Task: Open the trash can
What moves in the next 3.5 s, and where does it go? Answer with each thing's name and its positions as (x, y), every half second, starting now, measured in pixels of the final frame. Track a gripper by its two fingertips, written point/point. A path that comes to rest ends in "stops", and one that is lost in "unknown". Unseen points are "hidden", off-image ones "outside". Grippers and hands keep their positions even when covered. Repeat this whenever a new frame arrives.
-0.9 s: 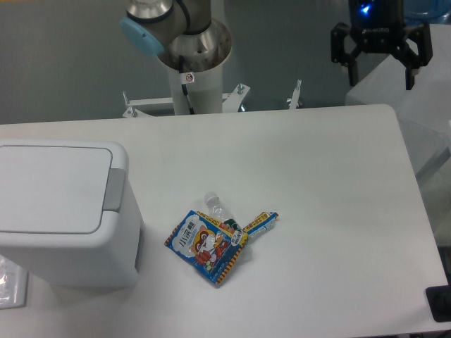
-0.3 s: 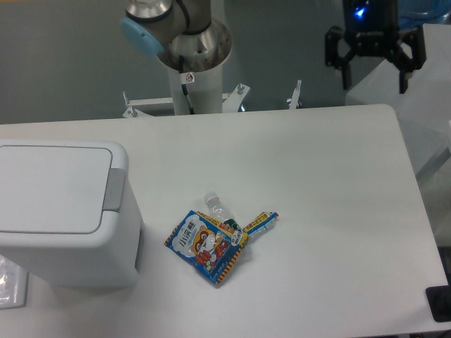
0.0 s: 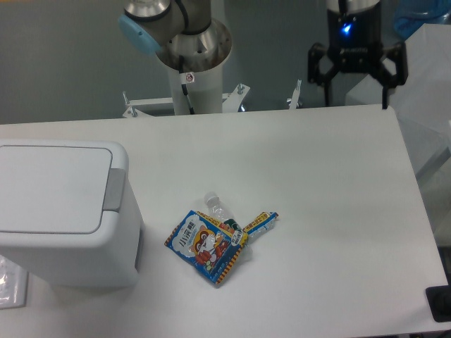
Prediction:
white trash can lid: (52, 189) (52, 189) (52, 189) (52, 189) (52, 189) (52, 189) (52, 189) (42, 182)
gripper: (382, 106)/(329, 104) (348, 147)/(295, 148) (282, 176)/(229, 163) (227, 191)/(175, 173) (187, 208)/(135, 187) (179, 218)/(129, 198) (172, 216)/(122, 197) (171, 216)/(122, 196)

